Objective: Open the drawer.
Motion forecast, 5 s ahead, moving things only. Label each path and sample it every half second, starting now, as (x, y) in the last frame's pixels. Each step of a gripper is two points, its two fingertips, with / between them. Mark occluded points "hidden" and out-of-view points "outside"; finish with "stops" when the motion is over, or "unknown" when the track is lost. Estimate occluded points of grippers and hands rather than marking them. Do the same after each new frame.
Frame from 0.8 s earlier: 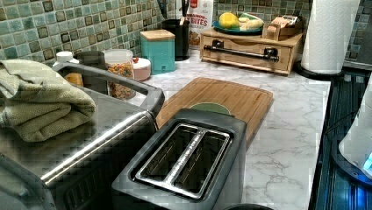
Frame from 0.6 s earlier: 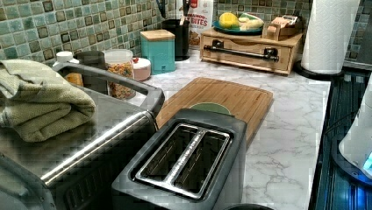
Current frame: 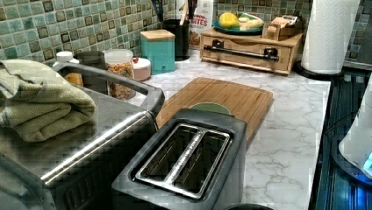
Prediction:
wooden drawer with black handle: (250, 47) (250, 47) (250, 47) (250, 47) (250, 47) (250, 47) (250, 47) (250, 47) (250, 47) (248, 49) (244, 52)
black robot gripper: (162, 22)/(189, 21) (179, 29)/(200, 25) (198, 37)/(215, 30) (217, 44)/(230, 34) (228, 47)/(239, 38) (231, 50)/(242, 42) (227, 52)/(239, 44) (223, 54)/(235, 46) (220, 60)/(233, 52) (216, 66)/(230, 57) (211, 71)/(227, 61)

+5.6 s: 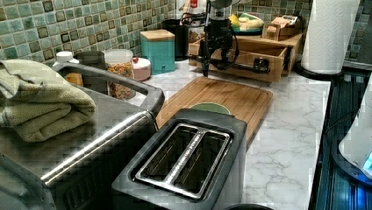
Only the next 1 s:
wooden drawer with black handle: (240, 56) (236, 60) (233, 63)
black robot gripper: (206, 77)/(223, 67) (200, 81)/(217, 71) (196, 84)/(214, 74)

